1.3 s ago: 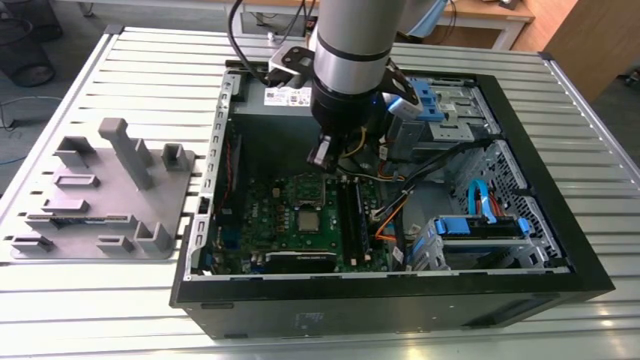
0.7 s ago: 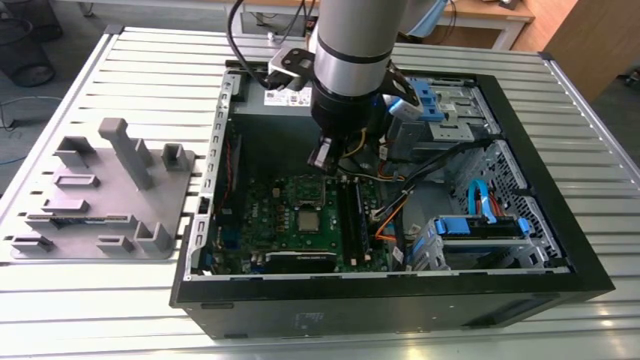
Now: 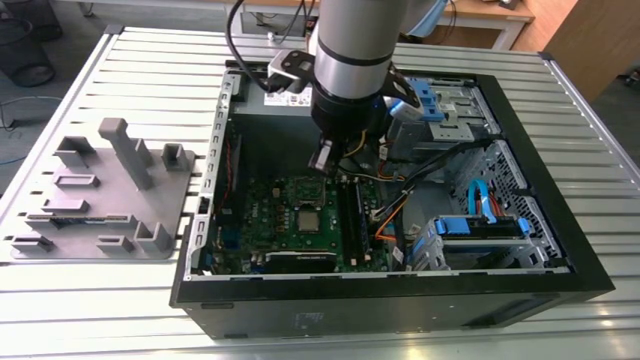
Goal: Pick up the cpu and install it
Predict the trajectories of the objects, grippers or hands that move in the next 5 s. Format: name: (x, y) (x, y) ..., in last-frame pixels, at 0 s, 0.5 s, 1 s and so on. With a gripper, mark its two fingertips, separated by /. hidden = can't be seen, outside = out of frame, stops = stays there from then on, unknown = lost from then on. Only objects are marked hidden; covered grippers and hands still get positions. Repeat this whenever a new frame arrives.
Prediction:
metal CPU socket cover plate: (308, 190) (308, 192) (308, 192) (308, 193) (308, 195) (308, 200) (308, 216) (308, 222) stops

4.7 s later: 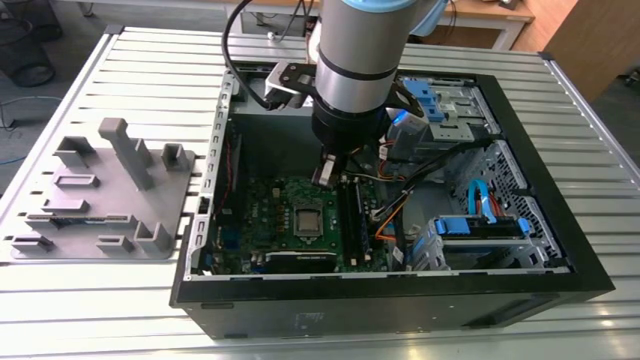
gripper: (336, 197)/(336, 197) (336, 196)/(336, 196) (336, 193)/(336, 193) (336, 192)/(336, 192) (336, 189)/(336, 189) (335, 183)/(335, 184) (334, 178)/(334, 178) stops

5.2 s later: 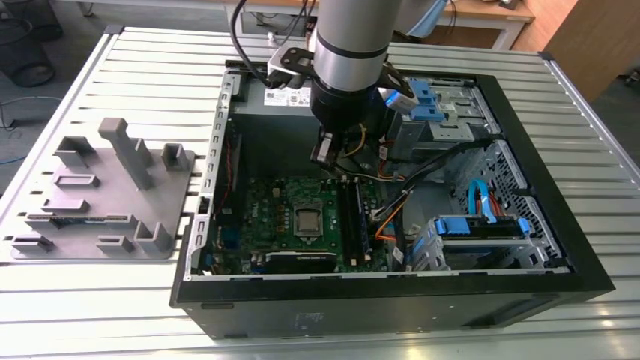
gripper: (333, 179)/(332, 179) (333, 182)/(333, 182) (334, 187)/(334, 187) (334, 192)/(334, 193) (335, 198)/(335, 198) (335, 200)/(335, 200) (335, 201)/(335, 201) (335, 202)/(335, 203) (336, 205)/(335, 205) (335, 208)/(335, 208) (335, 211)/(335, 211)

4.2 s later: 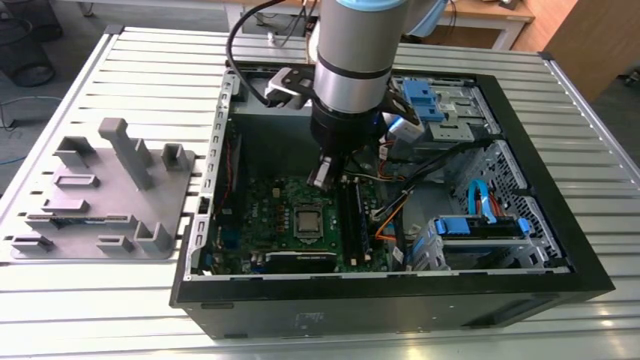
gripper: (335, 206)/(335, 207) (335, 209)/(335, 210) (335, 212)/(335, 212) (335, 214)/(335, 214) (335, 215)/(334, 216) (335, 217)/(335, 217) stops

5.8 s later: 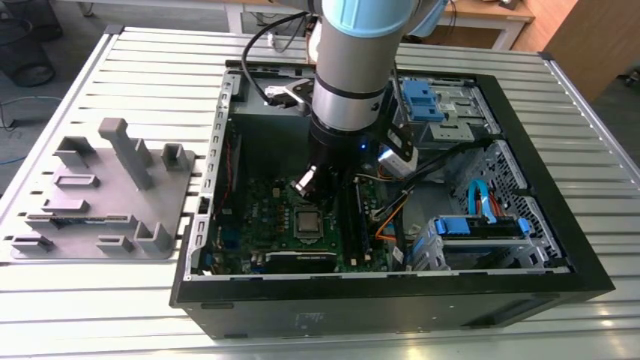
gripper: (332, 222)/(332, 222) (332, 224)/(332, 224) (332, 225)/(332, 226) (333, 226)/(332, 226) (334, 226)/(334, 226) (334, 227)/(334, 228) (334, 229)/(334, 229) (334, 230)/(334, 230) stops

